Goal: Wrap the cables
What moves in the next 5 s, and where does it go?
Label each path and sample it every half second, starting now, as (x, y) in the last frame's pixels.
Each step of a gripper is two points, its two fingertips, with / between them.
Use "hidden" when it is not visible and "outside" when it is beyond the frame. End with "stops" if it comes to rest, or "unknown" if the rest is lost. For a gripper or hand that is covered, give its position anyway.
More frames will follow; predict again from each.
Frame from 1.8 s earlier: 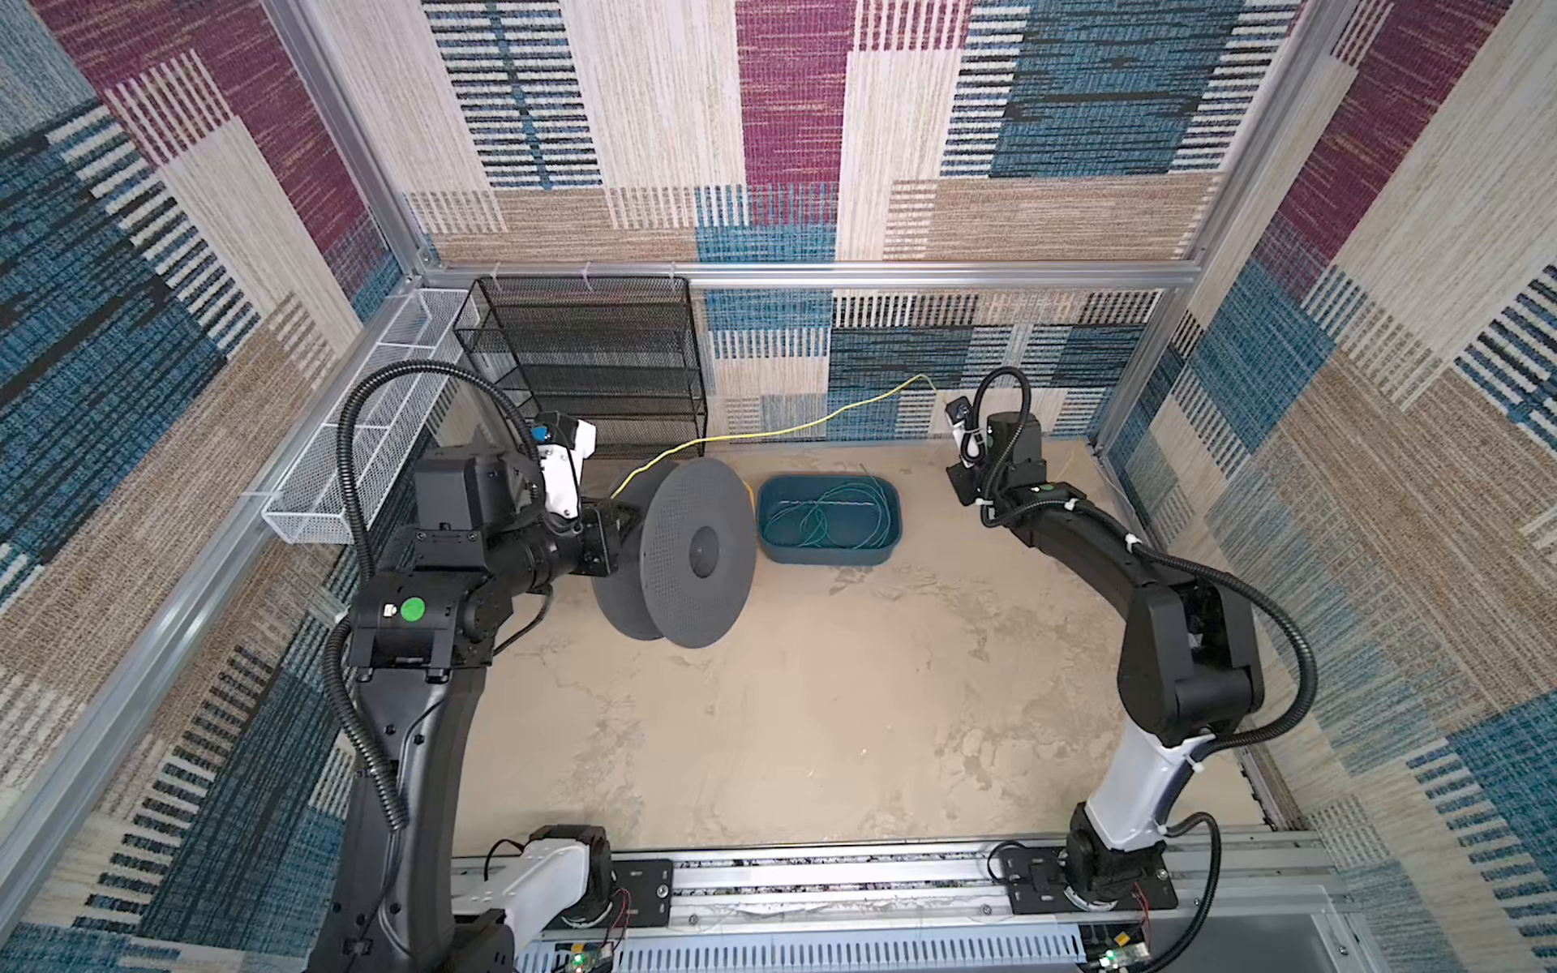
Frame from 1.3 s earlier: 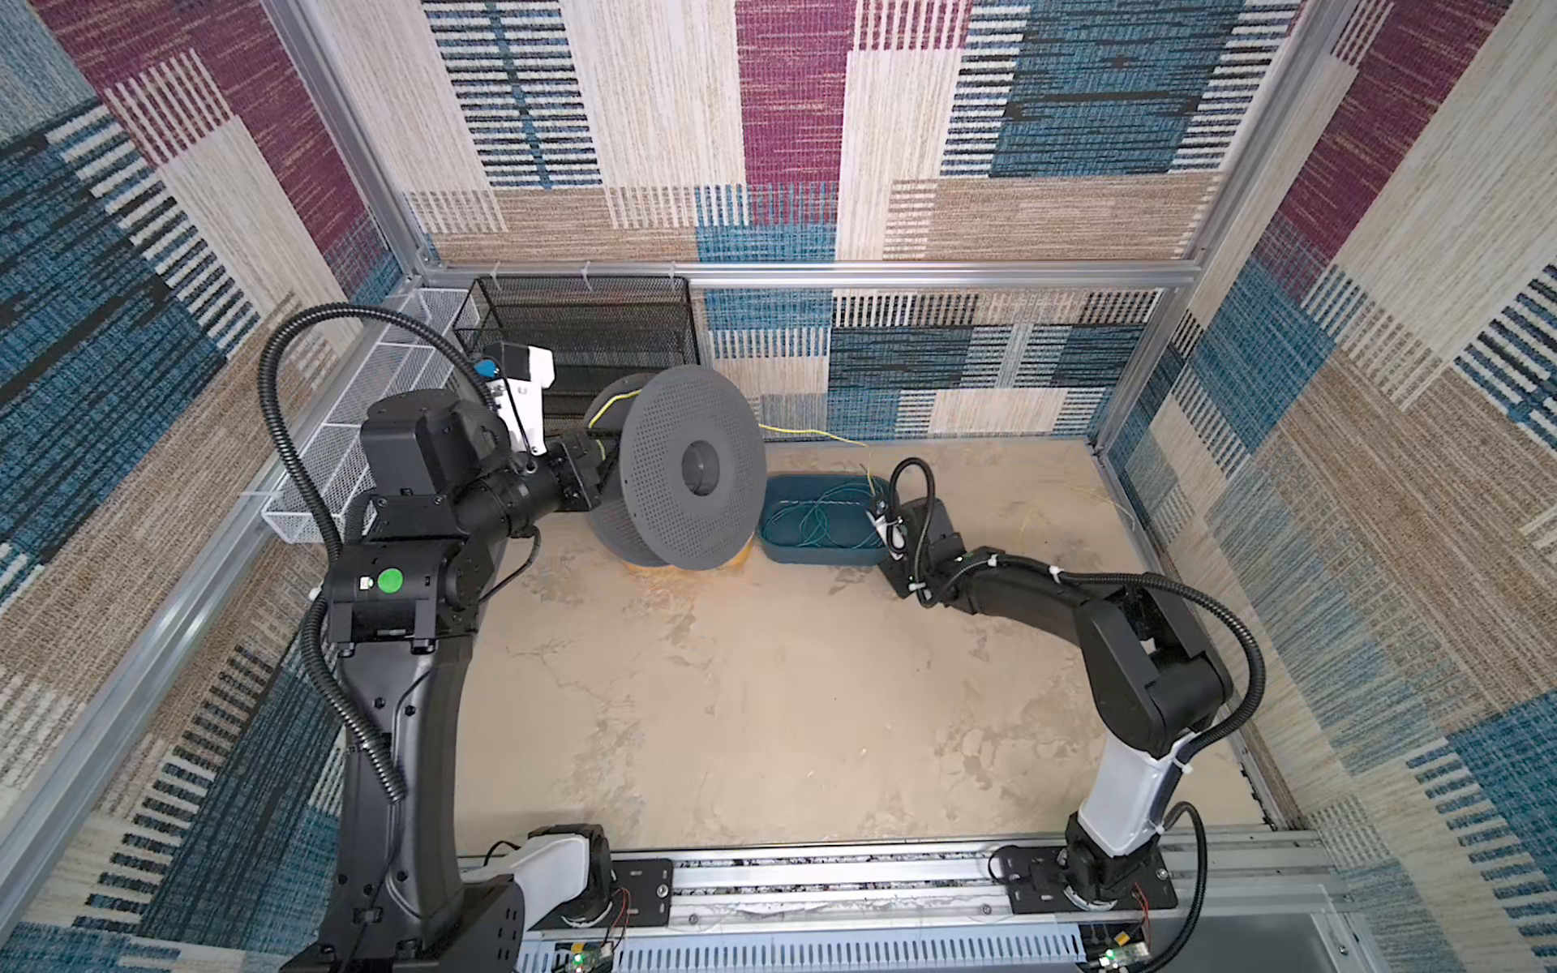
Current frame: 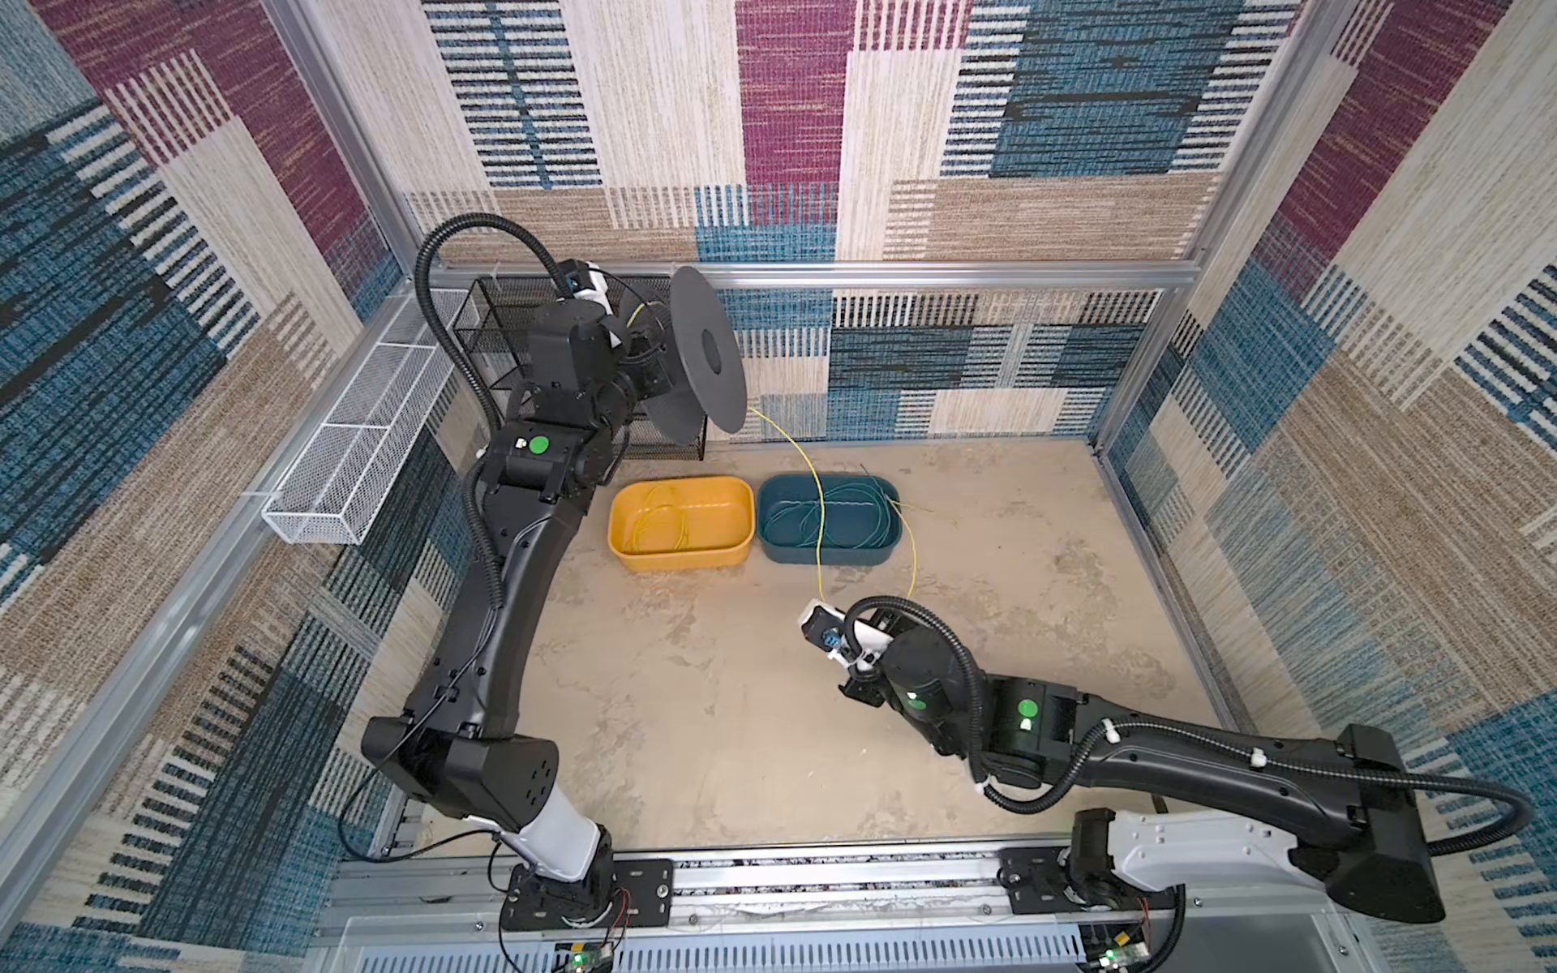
grey cable spool: (689, 360) (697, 385) (700, 441) (684, 510) (678, 566) (691, 596) (724, 582) (736, 515) (716, 425) (710, 395) (727, 439)
thin yellow cable: (822, 559) (850, 577) (852, 564) (830, 529) (816, 487) (833, 469) (884, 509) (889, 579) (825, 606) (768, 630) (749, 666)
robot's left gripper: (641, 339)/(645, 338) (657, 358)/(660, 357) (671, 406)/(674, 406) (676, 478)/(680, 479) (667, 518)/(671, 521) (677, 546)/(681, 549) (689, 557)/(692, 561) (706, 472)/(710, 476) (664, 380)/(669, 381) (655, 361)/(660, 360) (683, 408)/(686, 408)
robot's right gripper: (837, 612)/(837, 611) (864, 595)/(865, 593) (876, 550)/(877, 548) (871, 475)/(873, 473) (868, 399)/(870, 398) (900, 325)/(902, 323) (924, 367)/(925, 366) (904, 460)/(905, 459) (846, 506)/(847, 505) (788, 552)/(789, 551) (763, 579)/(765, 577)

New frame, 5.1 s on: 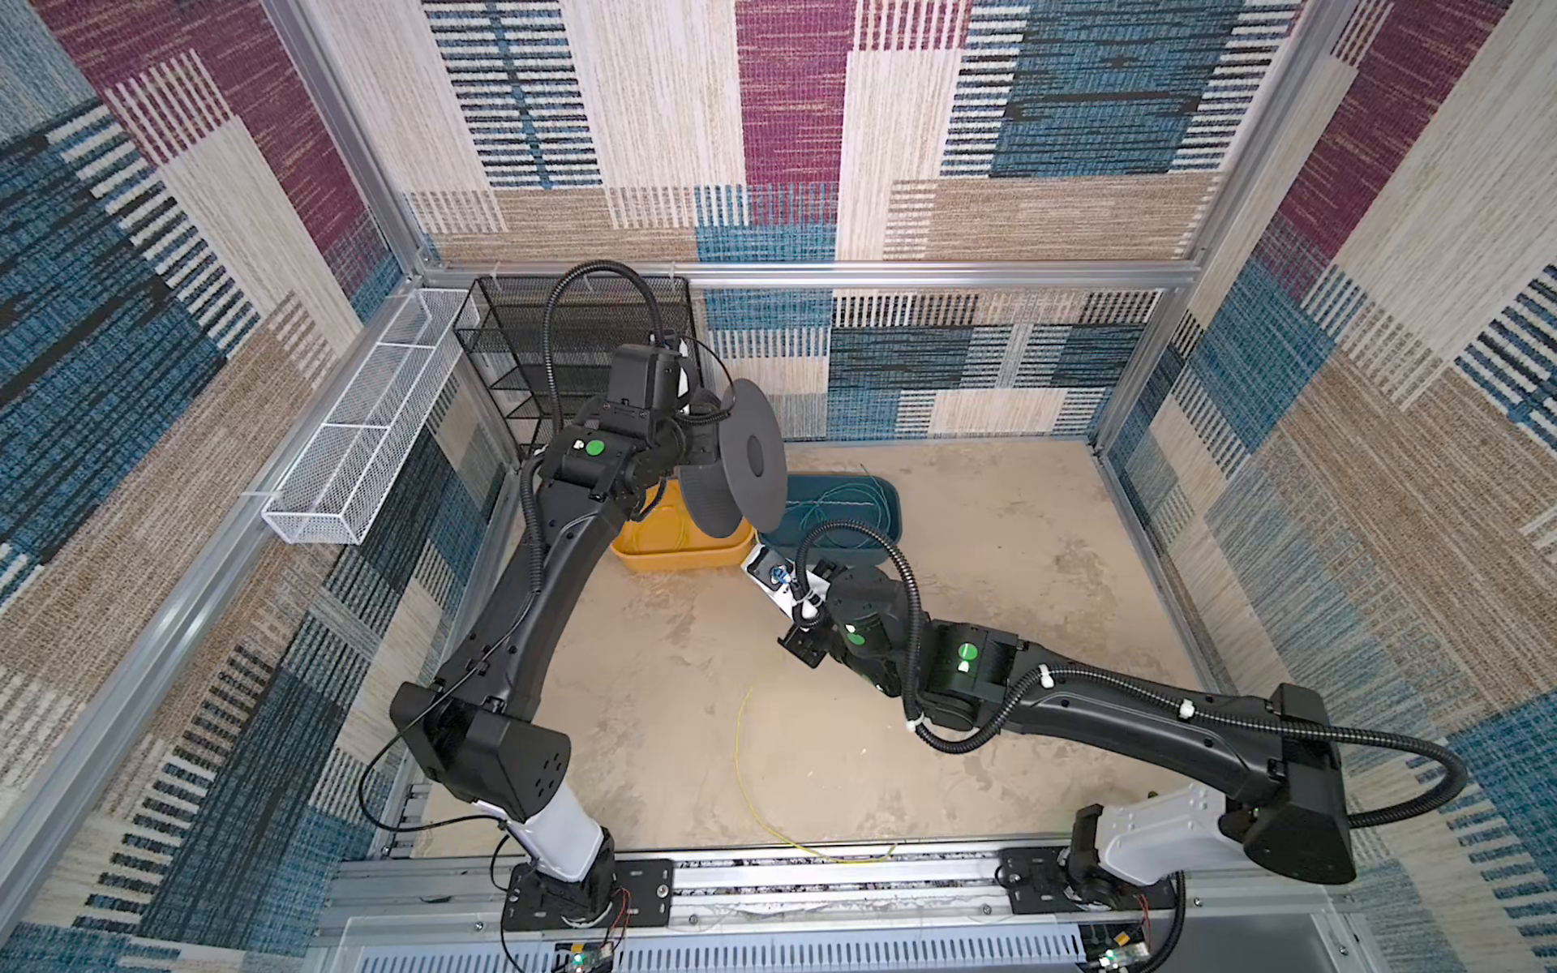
grey cable spool: (732, 457) (690, 437) (681, 437) (681, 438) (683, 432) (684, 431) (684, 424) (700, 432) (722, 468) (740, 512) (748, 557)
thin yellow cable: (749, 674) (725, 664) (679, 644) (669, 638) (678, 634) (677, 632) (676, 632) (733, 642) (766, 615) (797, 584) (843, 554)
robot's left gripper: (689, 422)/(693, 422) (665, 425)/(669, 425) (645, 398)/(650, 397) (647, 406)/(651, 406) (643, 401)/(647, 400) (645, 400)/(649, 399) (641, 383)/(645, 383) (660, 395)/(664, 395) (701, 432)/(705, 433) (727, 477)/(731, 478) (736, 522)/(740, 524)
robot's right gripper: (767, 583)/(768, 582) (754, 638)/(758, 629) (767, 645)/(781, 619) (748, 647)/(774, 624) (733, 592)/(753, 586) (737, 587)/(744, 585) (745, 589)/(747, 589) (814, 586)/(816, 585) (824, 539)/(826, 538) (854, 484)/(855, 482) (870, 464)/(872, 462)

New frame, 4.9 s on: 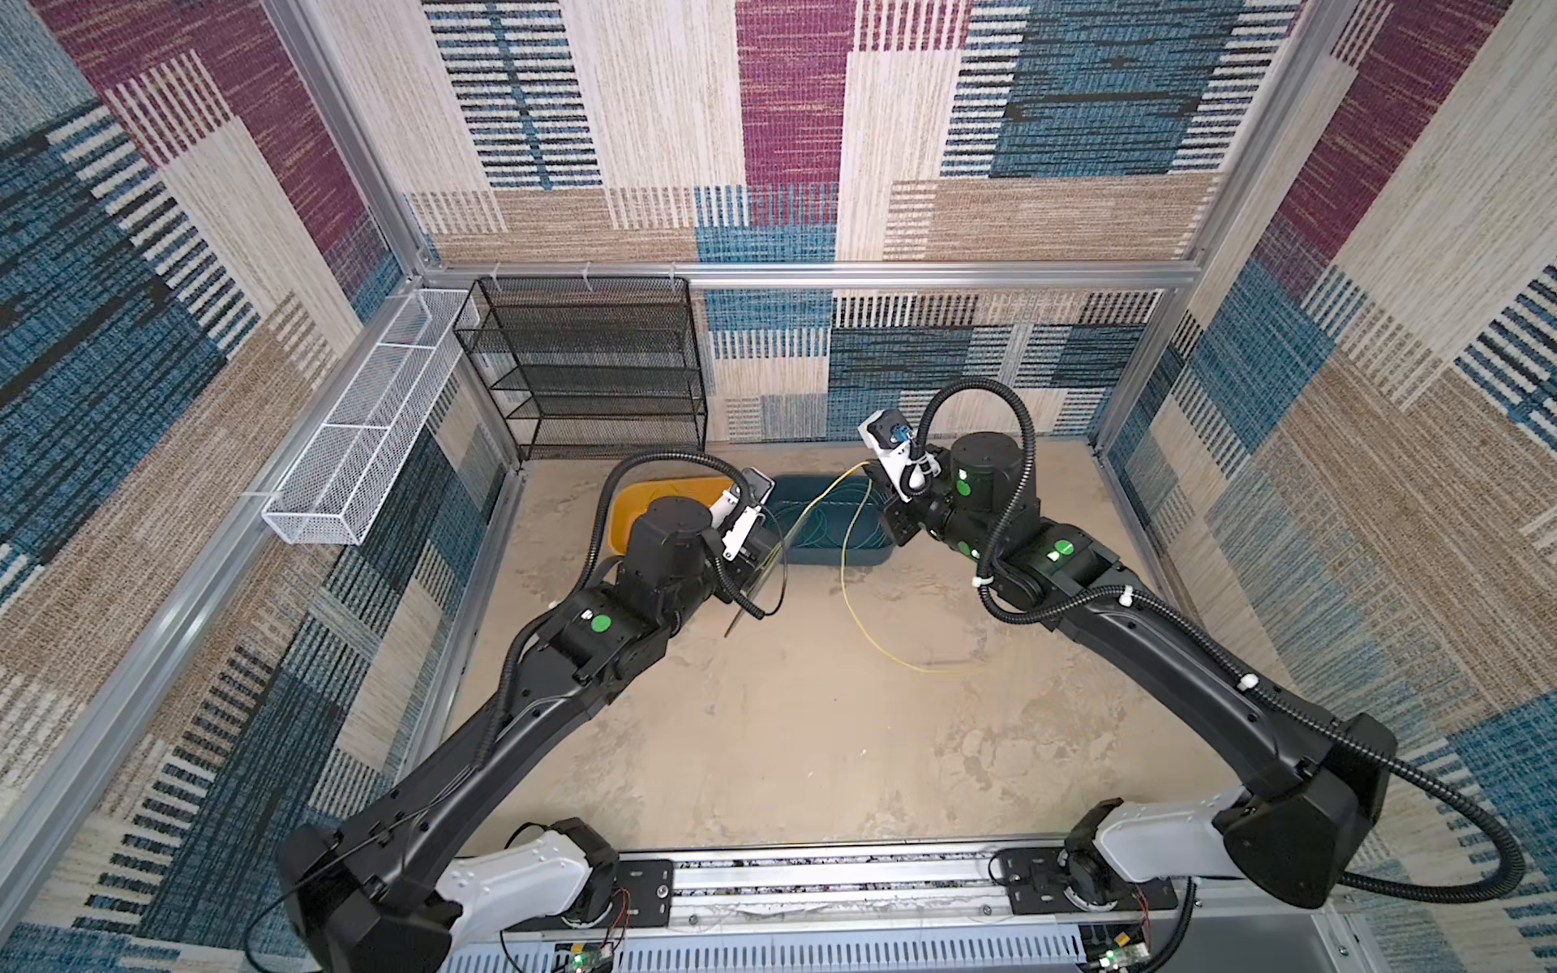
grey cable spool: (747, 557) (757, 560) (762, 567) (742, 518) (725, 483) (716, 457) (722, 483) (713, 523) (718, 542) (740, 547) (749, 557)
thin yellow cable: (844, 550) (837, 580) (839, 603) (825, 584) (803, 596) (768, 608) (769, 607) (825, 565) (859, 509) (857, 512) (834, 519)
robot's left gripper: (736, 518)/(740, 521) (733, 542)/(737, 546) (736, 533)/(739, 536) (714, 490)/(717, 492) (683, 461)/(687, 463) (677, 412)/(681, 412) (700, 427)/(704, 428) (702, 481)/(705, 483) (708, 519)/(711, 522) (712, 536)/(715, 539) (728, 515)/(732, 517)
robot's right gripper: (870, 463)/(871, 461) (846, 511)/(848, 509) (825, 572)/(827, 570) (829, 633)/(834, 628) (837, 648)/(838, 647) (770, 692)/(771, 691) (746, 649)/(747, 648) (791, 555)/(791, 553) (827, 481)/(828, 479) (820, 494)/(821, 493) (820, 554)/(821, 553)

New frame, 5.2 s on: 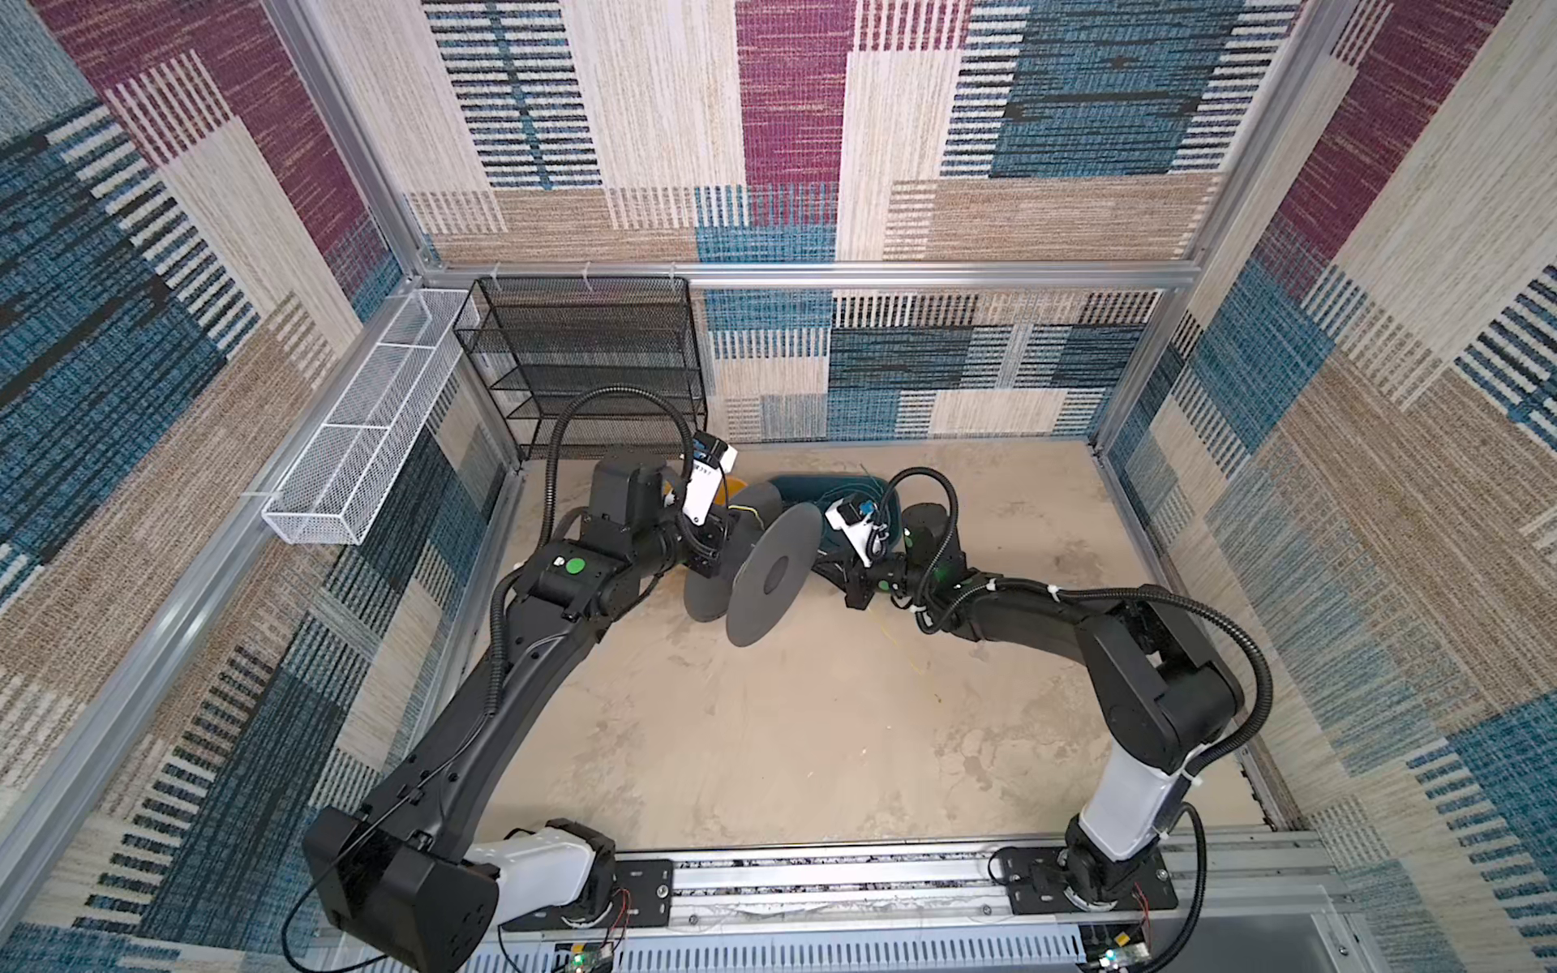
grey cable spool: (752, 562) (742, 558) (732, 553) (728, 564) (718, 559) (716, 553) (718, 553) (720, 548) (720, 545) (726, 549) (722, 577)
thin yellow cable: (822, 521) (817, 506) (812, 490) (812, 502) (811, 508) (807, 515) (811, 517) (812, 514) (813, 511) (814, 501) (797, 503)
robot's left gripper: (732, 512)/(735, 514) (718, 512)/(721, 514) (711, 506)/(714, 507) (715, 520)/(718, 522) (714, 515)/(717, 517) (715, 505)/(719, 507) (717, 507)/(720, 509) (718, 505)/(722, 507) (718, 501)/(721, 503) (720, 503)/(724, 504) (709, 541)/(712, 543)
robot's right gripper: (814, 564)/(814, 563) (824, 600)/(829, 596) (828, 604)/(839, 596) (843, 578)/(868, 566) (849, 585)/(878, 570) (859, 609)/(887, 595) (864, 630)/(886, 619) (871, 642)/(881, 636) (878, 650)/(880, 649) (885, 637)/(885, 637) (905, 537)/(906, 537)

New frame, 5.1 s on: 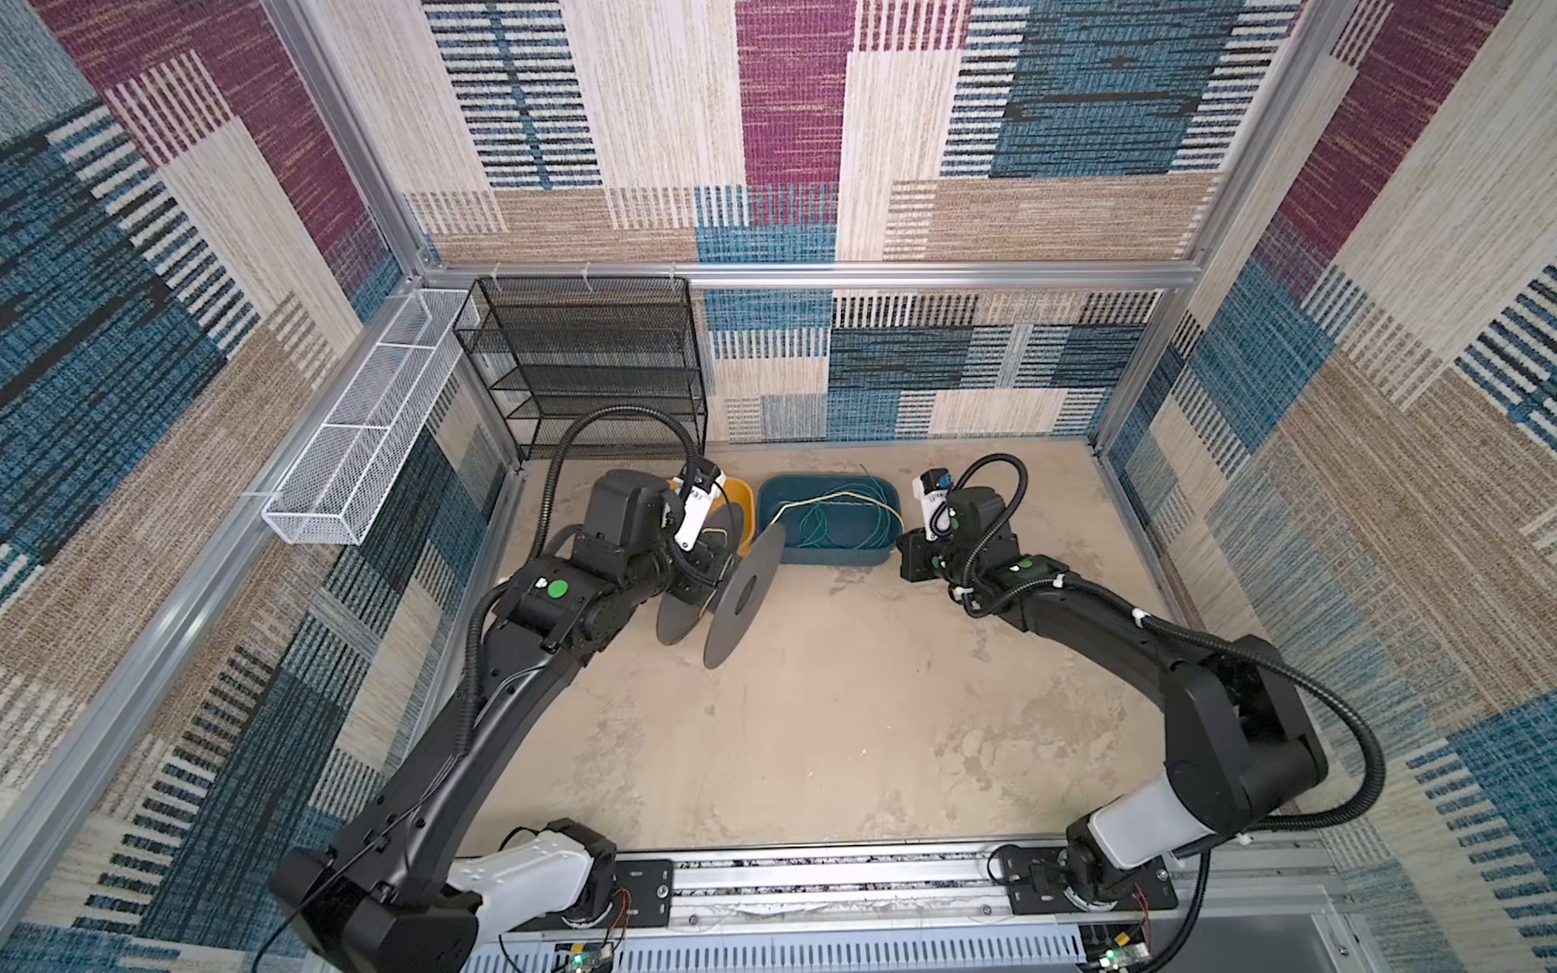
grey cable spool: (720, 584) (723, 521) (718, 469) (720, 478) (724, 495) (727, 514) (735, 530) (744, 540) (752, 550) (766, 545) (774, 542)
thin yellow cable: (793, 504) (783, 482) (766, 513) (750, 538) (747, 546) (749, 549) (753, 548) (767, 545) (783, 542) (798, 535) (795, 535)
robot's left gripper: (705, 538)/(709, 540) (692, 474)/(696, 475) (676, 431)/(680, 430) (680, 438)/(683, 438) (695, 451)/(699, 452) (712, 476)/(716, 478) (726, 498)/(729, 500) (733, 513)/(735, 516) stops
robot's right gripper: (900, 540)/(902, 539) (868, 607)/(869, 606) (820, 674)/(821, 673) (765, 695)/(767, 694) (777, 664)/(778, 662) (801, 641)/(803, 639) (812, 617)/(814, 615) (817, 553)/(819, 551) (854, 512)/(855, 510) (868, 489)/(869, 488) (862, 499)/(863, 498)

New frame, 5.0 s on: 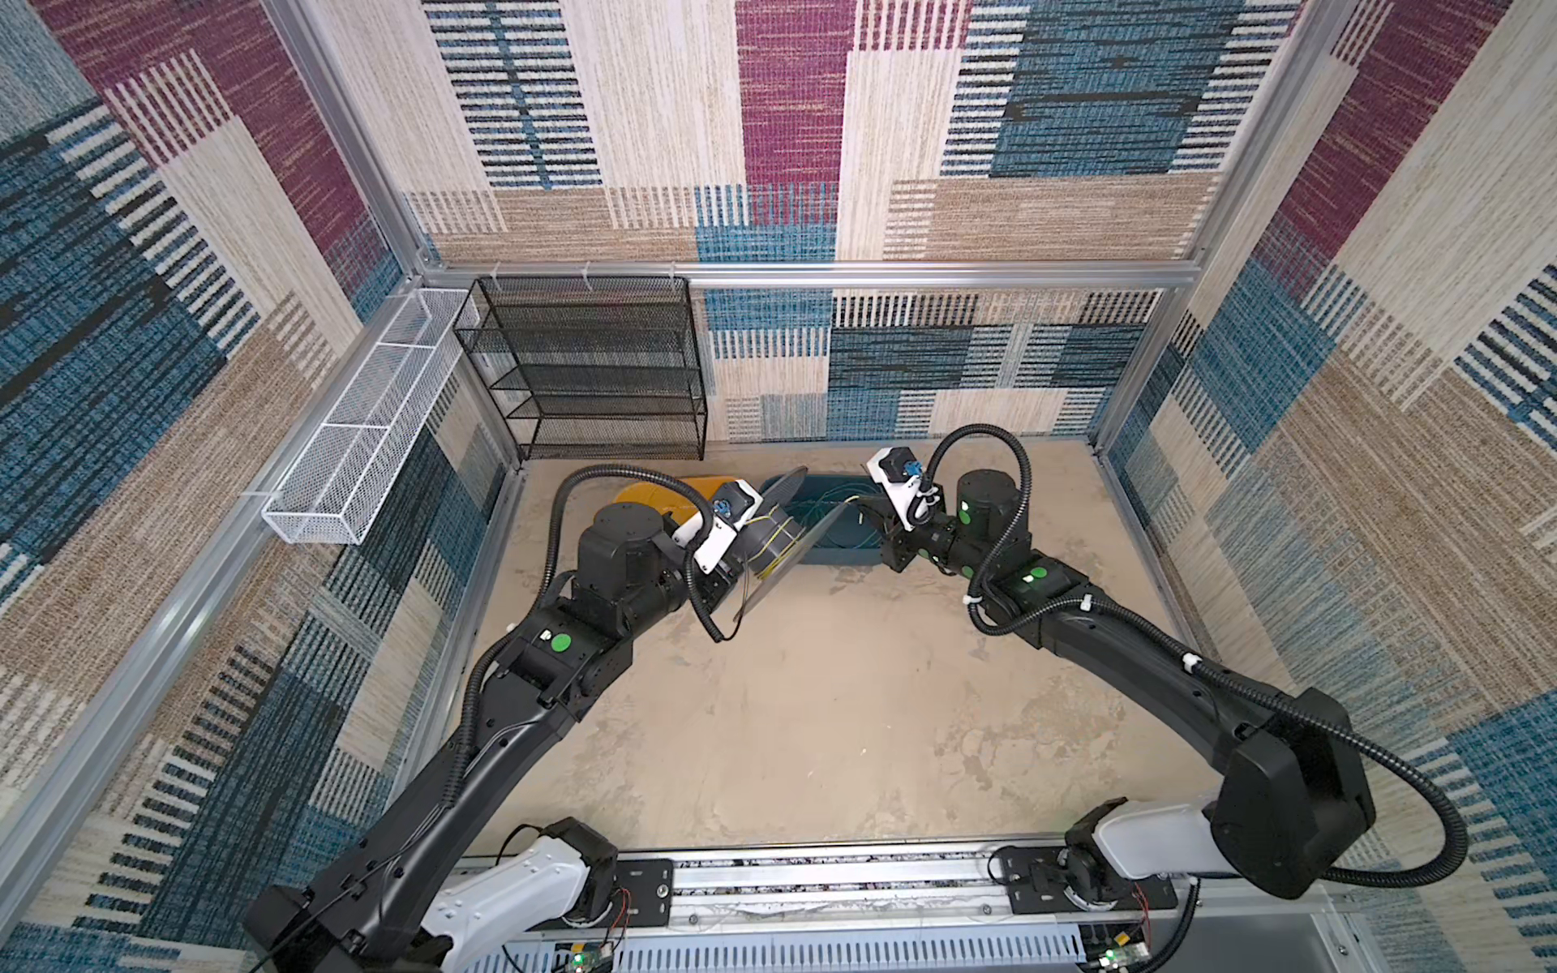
robot's left gripper: (738, 523)/(741, 526) (724, 516)/(726, 517) (720, 508)/(722, 509) (727, 496)/(729, 497) (730, 499)/(732, 499) (737, 505)/(738, 505) (733, 511)/(734, 511) (729, 522)/(731, 521) (735, 524)/(737, 523) stops
robot's right gripper: (862, 499)/(863, 498) (855, 506)/(856, 505) (855, 522)/(856, 520) (861, 537)/(862, 536) (864, 542)/(865, 541) (863, 563)/(864, 562) (839, 579)/(839, 578) (818, 588)/(818, 587) (805, 585)/(805, 585) stops

